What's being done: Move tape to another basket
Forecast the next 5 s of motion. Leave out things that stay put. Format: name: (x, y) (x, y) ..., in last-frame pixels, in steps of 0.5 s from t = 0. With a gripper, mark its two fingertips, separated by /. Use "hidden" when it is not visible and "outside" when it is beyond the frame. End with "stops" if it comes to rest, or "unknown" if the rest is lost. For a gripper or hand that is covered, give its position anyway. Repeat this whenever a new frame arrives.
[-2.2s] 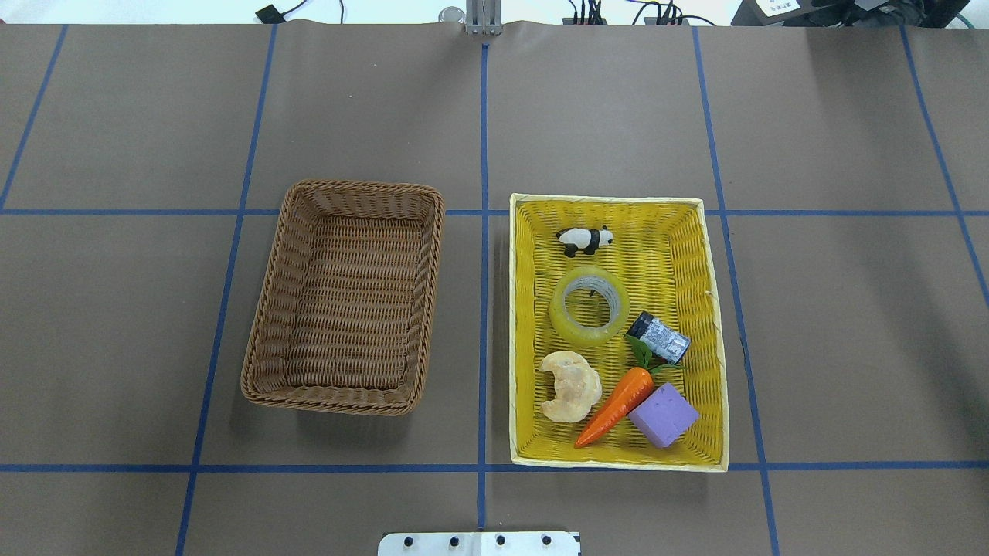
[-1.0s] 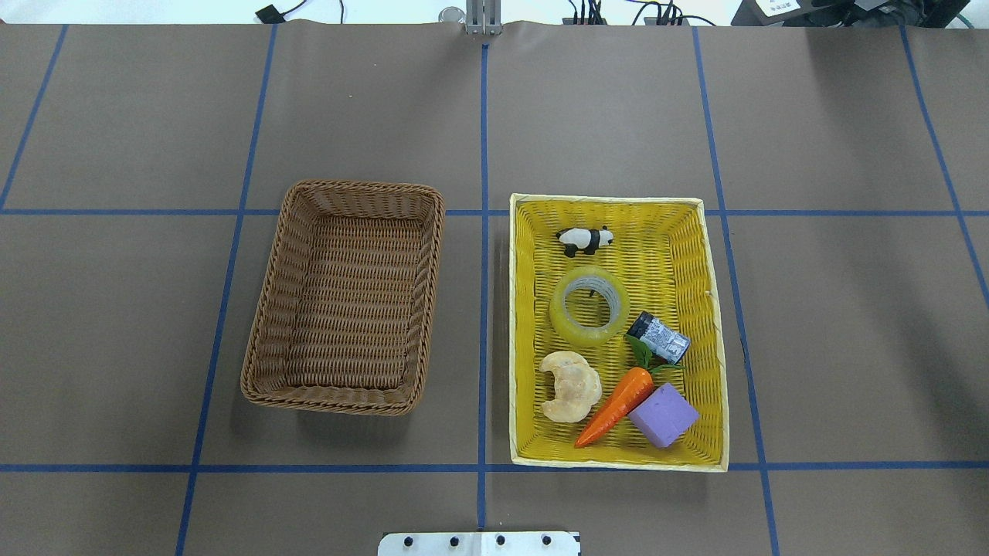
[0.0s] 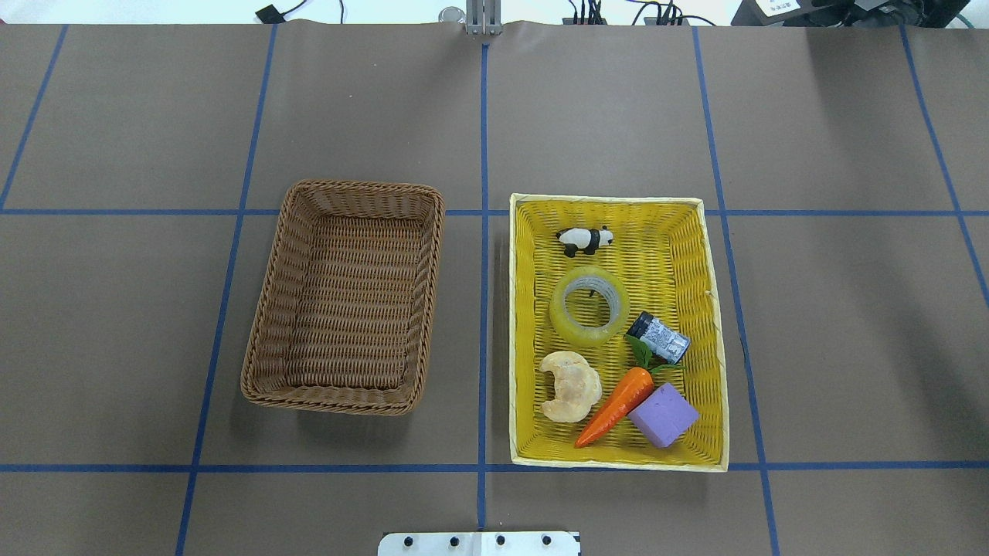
yellow tape roll: (589, 306) (589, 306) (589, 306) (589, 306) (589, 306) (589, 306) (589, 306) (589, 306) (587, 296) (584, 276) (581, 256)
robot's right gripper: (973, 236)/outside (968, 237)/outside (919, 229)/(968, 218) (766, 231)/(819, 232) (656, 265)/(709, 262) (599, 289)/(653, 280) (583, 290)/(634, 279) (582, 306)/(631, 294) (582, 317)/(625, 305) (595, 315)/(612, 310) (610, 269)/(622, 268)

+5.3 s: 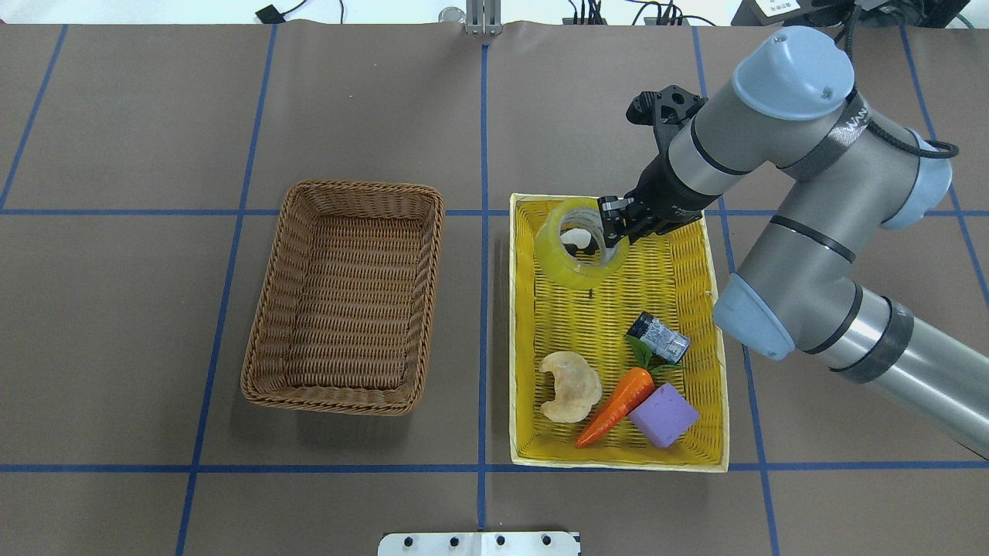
yellow tape roll: (579, 244) (531, 235) (493, 242) (470, 247) (453, 252) (422, 271) (403, 281) (400, 285) (414, 285) (419, 291) (406, 296)
robot's left gripper: outside outside/(26, 166) (54, 166)/(90, 151) (83, 143)/(120, 147) (136, 165)/(176, 150) (207, 200)/(241, 166) (282, 222)/(299, 168) (330, 280)/(342, 216) (339, 280)/(341, 207) (362, 276)/(343, 189) (372, 274)/(353, 188)
robot's right gripper: (600, 247)/(613, 247) (546, 247)/(558, 251) (507, 255)/(518, 262) (491, 264)/(502, 271) (479, 267)/(490, 274) (447, 288)/(458, 296) (428, 300)/(437, 310) (421, 307)/(428, 318) (435, 309)/(440, 321) (435, 316)/(438, 329) (421, 319)/(424, 332)

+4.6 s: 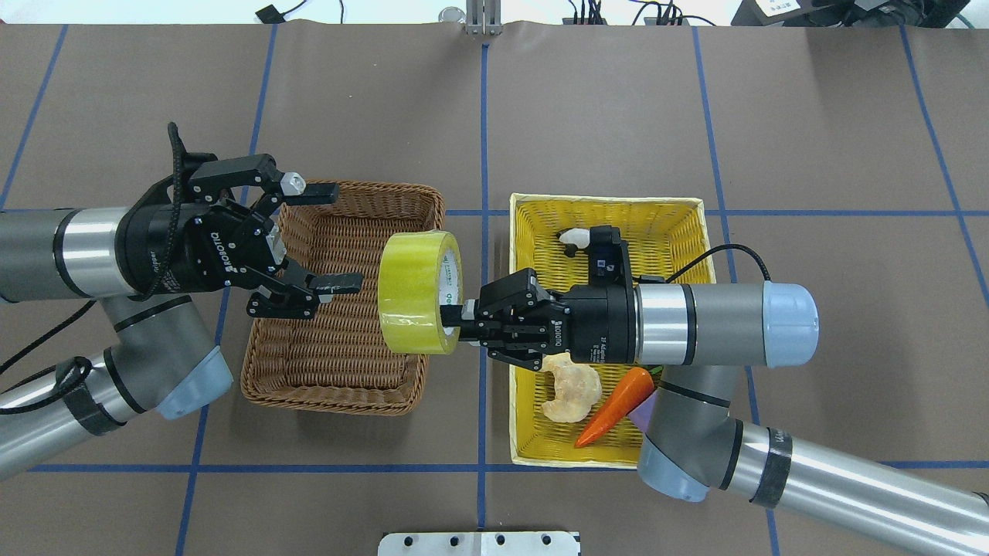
yellow tape roll: (420, 292) (402, 297) (392, 302) (385, 302) (382, 294) (381, 283) (375, 275) (341, 284) (315, 293) stops
robot's left gripper: (363, 277)/(343, 189) (377, 273)/(358, 187) (387, 278)/(371, 196) (397, 286)/(387, 224) (399, 272)/(397, 254) (392, 269)/(390, 251) (395, 249)/(398, 235) (366, 269)/(377, 260) (335, 288)/(349, 283) (341, 293)/(357, 290) (348, 298)/(363, 295)
robot's right gripper: (434, 316)/(437, 329) (416, 321)/(419, 335) (405, 328)/(408, 341) (398, 327)/(401, 340) (395, 320)/(400, 345) (428, 291)/(438, 348) (505, 261)/(515, 305) (582, 205)/(599, 239) (671, 201)/(691, 227) (770, 201)/(798, 215) (841, 211)/(879, 213)

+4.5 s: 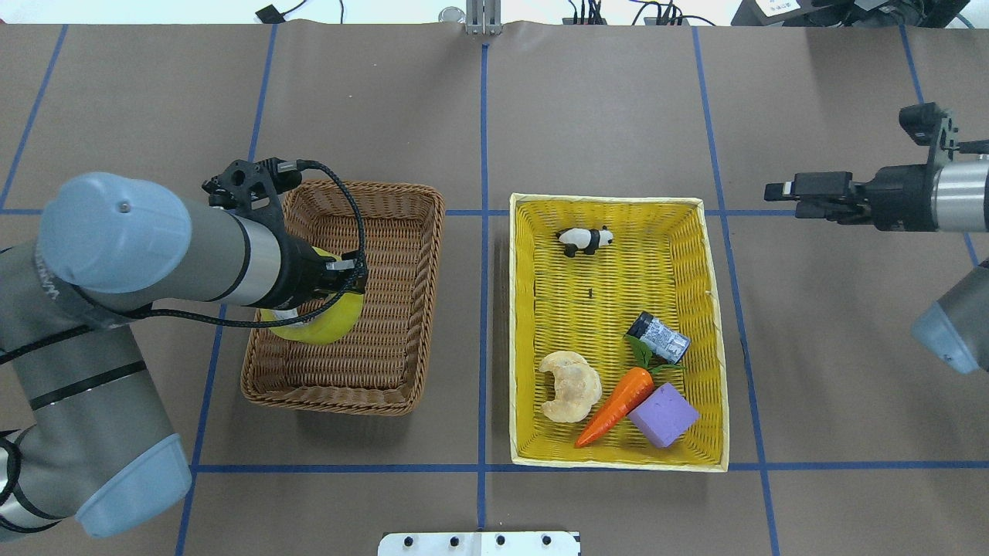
yellow tape roll: (312, 297) (319, 297) (326, 297) (330, 294) (340, 296) stops
robot's left gripper: (339, 293)/(355, 289) (349, 297)/(363, 295) (347, 299)/(362, 297) (349, 298)/(363, 296) (334, 300)/(373, 296) (295, 257)/(360, 247) (128, 225)/(201, 231) outside outside outside outside
robot's right gripper: (762, 200)/(789, 215) (836, 210)/(874, 213) (897, 215)/(939, 204) (943, 201)/(987, 181) (943, 193)/(987, 172) (943, 189)/(987, 169) (949, 185)/outside (956, 188)/outside (976, 205)/outside outside outside

